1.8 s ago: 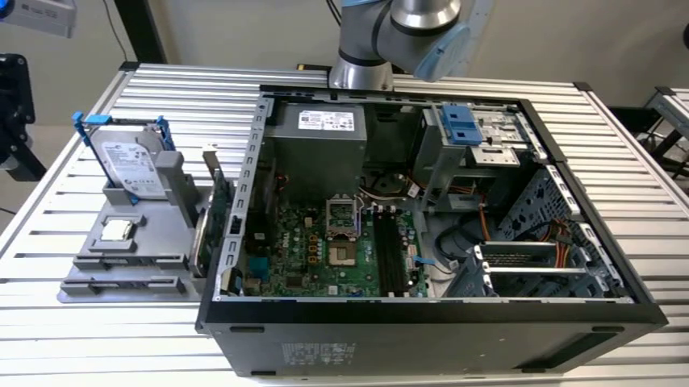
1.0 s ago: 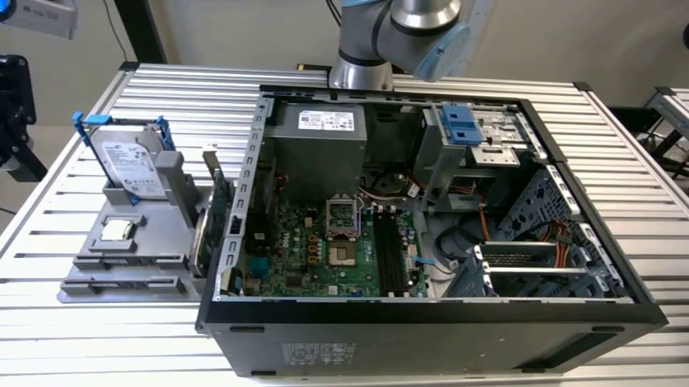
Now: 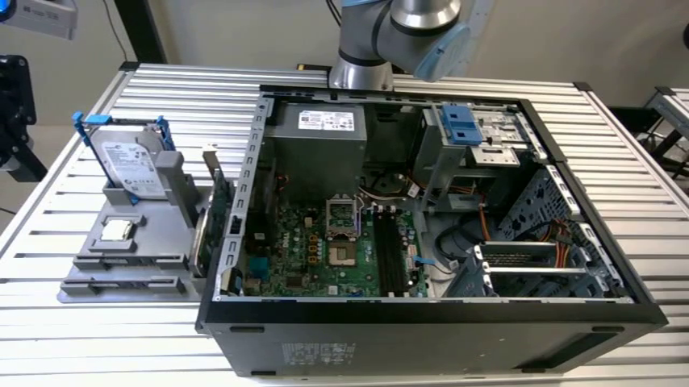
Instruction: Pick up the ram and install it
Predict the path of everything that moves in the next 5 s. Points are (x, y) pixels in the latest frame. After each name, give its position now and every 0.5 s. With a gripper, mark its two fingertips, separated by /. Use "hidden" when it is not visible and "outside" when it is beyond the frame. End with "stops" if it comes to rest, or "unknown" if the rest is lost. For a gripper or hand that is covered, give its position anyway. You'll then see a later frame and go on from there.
gripper: (36, 180)/(36, 180) (36, 180)/(36, 180) (48, 140)/(2, 208) (48, 140)/(3, 209) (48, 140)/(3, 209) (48, 140)/(2, 209) (51, 143)/(6, 212) (58, 150)/(15, 218) (63, 155)/(22, 223) (63, 155)/(23, 223) (67, 161)/(28, 229)

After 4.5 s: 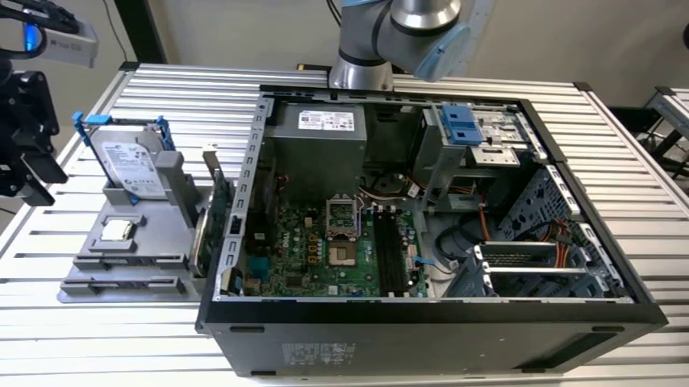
gripper: (63, 155)/(23, 223) (67, 161)/(28, 229) (71, 167)/(34, 234) (75, 171)/(38, 237) (78, 175)/(43, 241) (81, 179)/(47, 245) (83, 182)/(50, 248) (85, 184)/(52, 250) (87, 187)/(55, 252) (89, 190)/(58, 255) (91, 193)/(60, 257)

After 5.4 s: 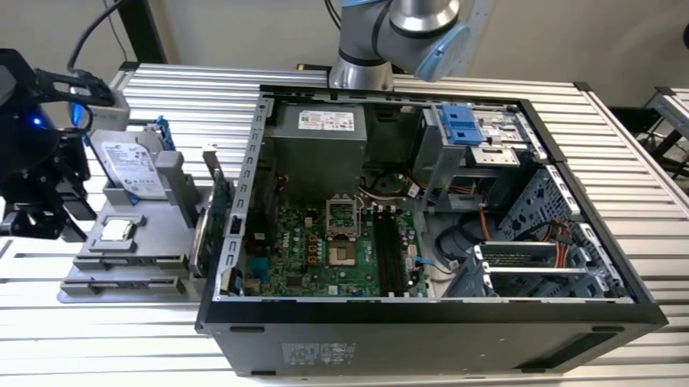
gripper: (93, 195)/(62, 259) (94, 197)/(64, 261) (95, 197)/(65, 262) (96, 199)/(66, 263) (96, 200)/(67, 264) (97, 201)/(68, 264) (98, 202)/(69, 265) (99, 203)/(70, 267) (100, 205)/(72, 269) stops

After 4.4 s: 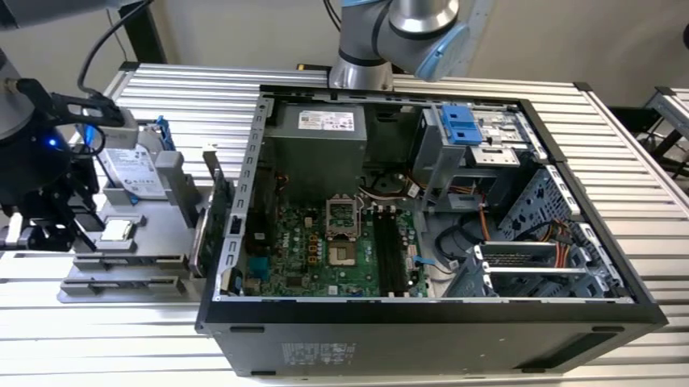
gripper: (101, 207)/(74, 270) (103, 208)/(75, 271) (105, 211)/(78, 274) (107, 216)/(81, 278) (107, 221)/(82, 282) (107, 232)/(81, 296) (108, 240)/(83, 304) (112, 244)/(87, 307) (115, 247)/(90, 310) (118, 251)/(93, 313) (119, 253)/(95, 315)

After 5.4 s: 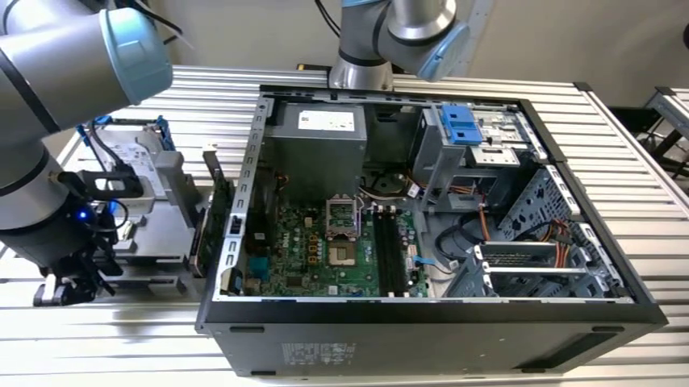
gripper: (120, 253)/(96, 315) (121, 251)/(98, 312) (121, 252)/(98, 313) (121, 253)/(97, 315) (121, 254)/(97, 315) (114, 287)/(114, 287) stops

